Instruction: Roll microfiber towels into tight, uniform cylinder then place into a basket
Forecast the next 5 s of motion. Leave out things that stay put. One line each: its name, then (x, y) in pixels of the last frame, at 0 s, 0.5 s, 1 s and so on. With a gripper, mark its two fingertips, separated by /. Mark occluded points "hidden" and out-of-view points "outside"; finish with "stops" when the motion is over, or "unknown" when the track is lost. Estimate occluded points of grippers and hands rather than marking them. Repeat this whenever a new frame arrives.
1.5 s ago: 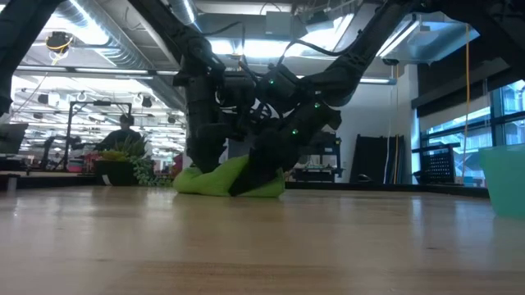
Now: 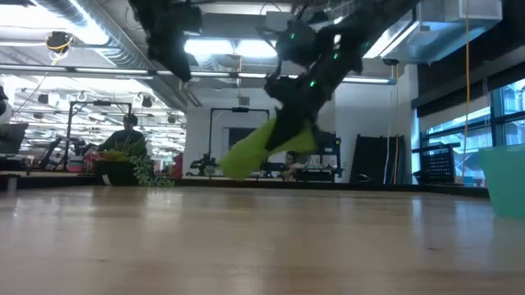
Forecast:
green microfiber towel: (267, 147) (342, 110) (441, 88) (517, 113) (518, 170) (517, 182) (514, 184) (511, 186) (509, 188) stops
robot's left gripper: (190, 83)/(191, 81) (181, 69)/(181, 67) (193, 59)/(193, 57) (216, 37)/(214, 34) (228, 52)/(226, 49) (228, 52)/(226, 48) (228, 52)/(226, 48) (228, 52)/(226, 48) (228, 52)/(226, 48) (228, 52)/(226, 48) (223, 39)/(221, 35)
robot's right gripper: (265, 149)/(266, 149) (332, 105)/(333, 105) (426, 89)/(428, 90) outside outside outside outside outside outside outside outside

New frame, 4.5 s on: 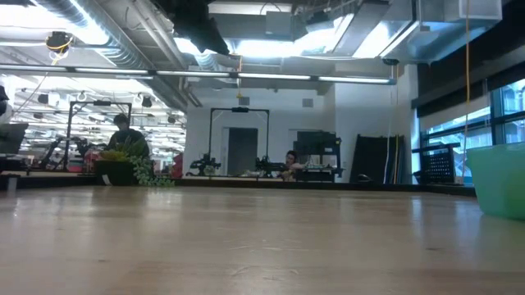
robot's left gripper: (228, 52)/(226, 48) (223, 39)/(221, 35) (193, 18)/(192, 15) (161, 0)/(161, 0) outside (116, 9)/(116, 9) (142, 52)/(142, 52) (145, 93)/(145, 93) (144, 90)/(143, 89) stops
robot's right gripper: outside outside (374, 15)/(381, 21) outside (344, 13)/(344, 14) (368, 30)/(368, 30) (392, 64)/(392, 64) (400, 87)/(399, 87) (397, 89)/(396, 89) stops

